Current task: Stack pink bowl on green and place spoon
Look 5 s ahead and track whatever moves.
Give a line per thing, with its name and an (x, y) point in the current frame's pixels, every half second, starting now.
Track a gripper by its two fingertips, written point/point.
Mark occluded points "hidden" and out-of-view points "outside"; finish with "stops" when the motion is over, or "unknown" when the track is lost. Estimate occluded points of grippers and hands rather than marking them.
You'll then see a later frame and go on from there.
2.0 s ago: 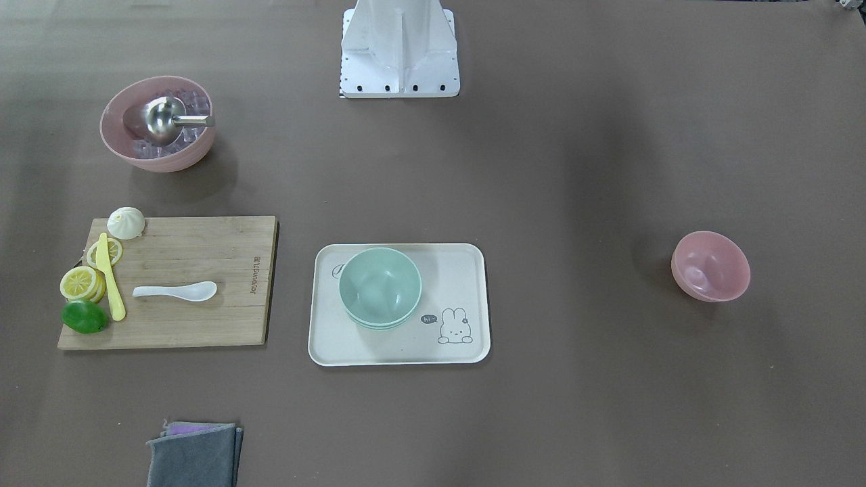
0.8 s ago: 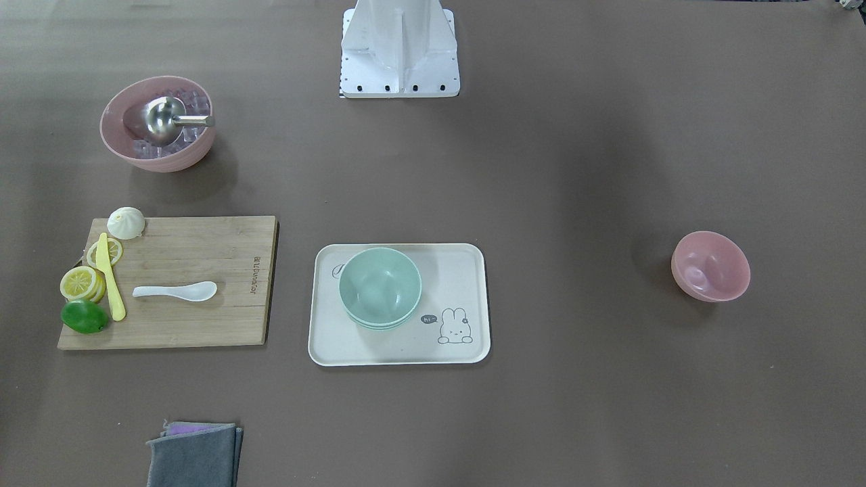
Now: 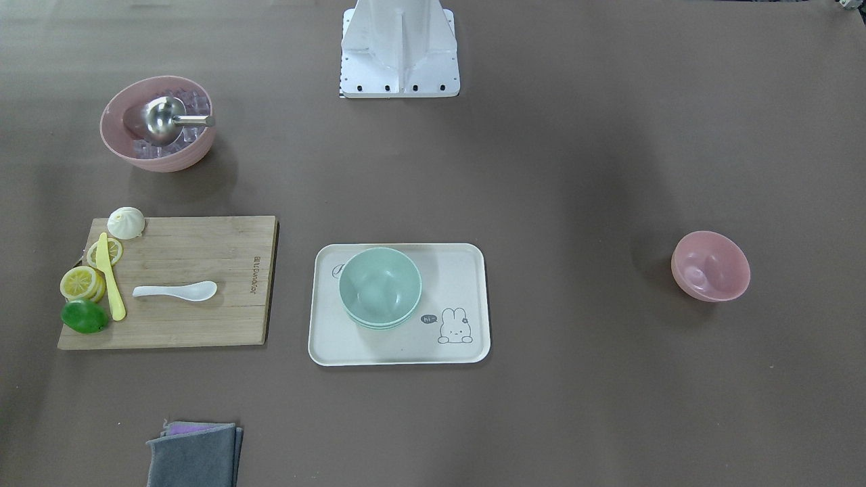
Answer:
small pink bowl: (710, 266) (710, 266) (710, 266) (708, 267) (704, 269) (688, 268) (589, 252) (490, 235) (415, 239) (375, 269) (376, 283)
robot's left gripper: outside outside/(847, 241) (807, 280)/(760, 265) (772, 285)/(732, 273) (747, 282)/(745, 281) (735, 280)/(733, 279) (658, 268)/(657, 267) (540, 230)/(538, 230) (449, 224)/(447, 224) (419, 255)/(417, 256) (419, 270)/(417, 270)
robot's right gripper: outside outside (31, 202)/outside stops

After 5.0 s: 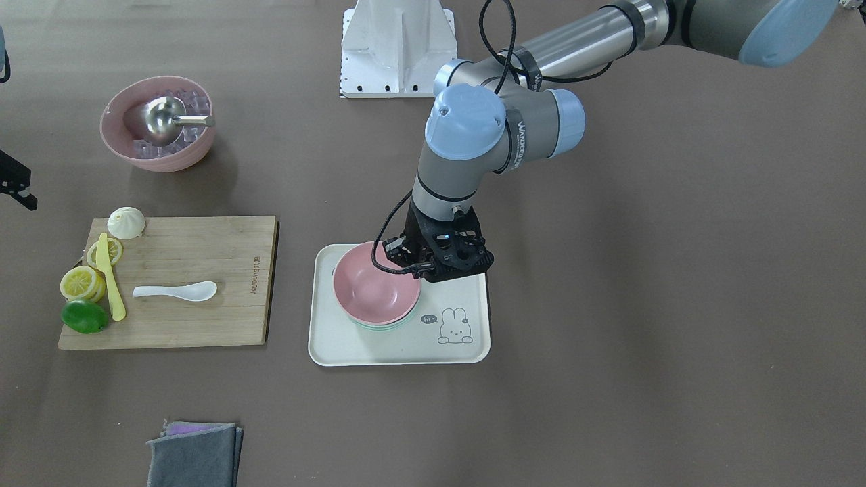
robot's left gripper: (419, 270)/(417, 270) (421, 269)/(419, 270) (421, 268)/(419, 268) (421, 268)/(419, 269) (419, 267)/(418, 267) (436, 271)/(411, 272) (533, 258)/(481, 254) (732, 242)/(682, 224) outside/(838, 200) outside outside
robot's right gripper: (36, 206)/outside (36, 206)/outside (36, 206)/outside (36, 206)/outside (36, 206)/outside (37, 210)/outside (47, 217)/outside (91, 238)/(24, 263) (130, 275)/(71, 311) (161, 298)/(120, 339) (166, 288)/(135, 328)

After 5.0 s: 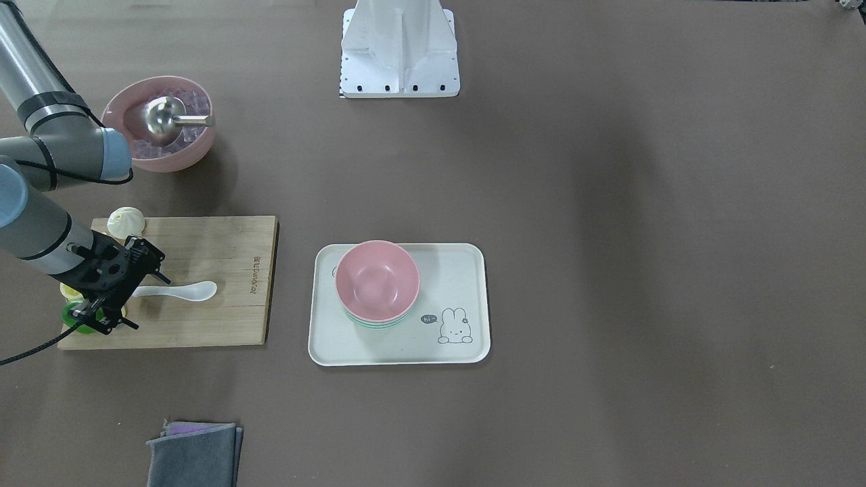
white spoon: (179, 291) (174, 300) (170, 309) (167, 318) (170, 314) (173, 310) (199, 300) (228, 288) (258, 276) (296, 273) (335, 270)
robot's right gripper: (166, 288)/(134, 328) (160, 292)/(135, 325) (161, 287)/(138, 317) (161, 286)/(139, 316) (163, 288)/(144, 314) (164, 291)/(150, 310) (159, 298)/(155, 303) (163, 289)/(160, 293) (241, 252)/(236, 255) (345, 225)/(339, 226) (377, 229)/(372, 229)

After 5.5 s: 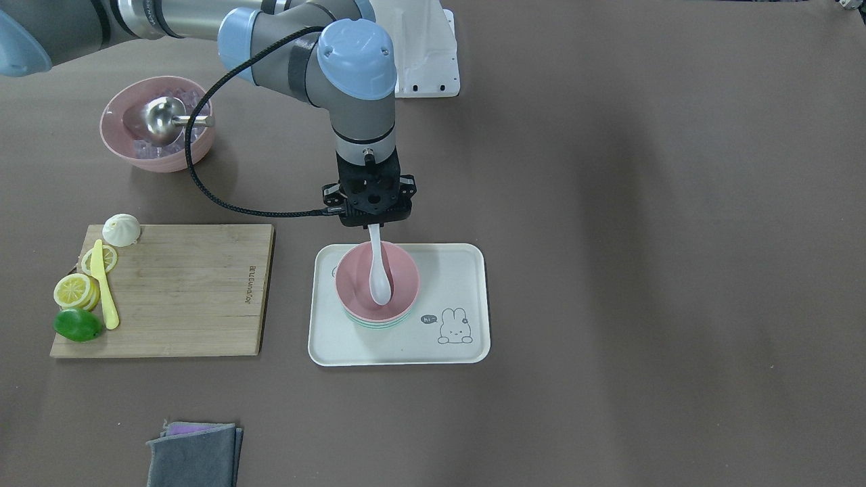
robot's right gripper: (382, 232)/(367, 234) (389, 235)/(342, 240) (319, 268)/(255, 272) (150, 293)/(77, 300) outside outside outside stops

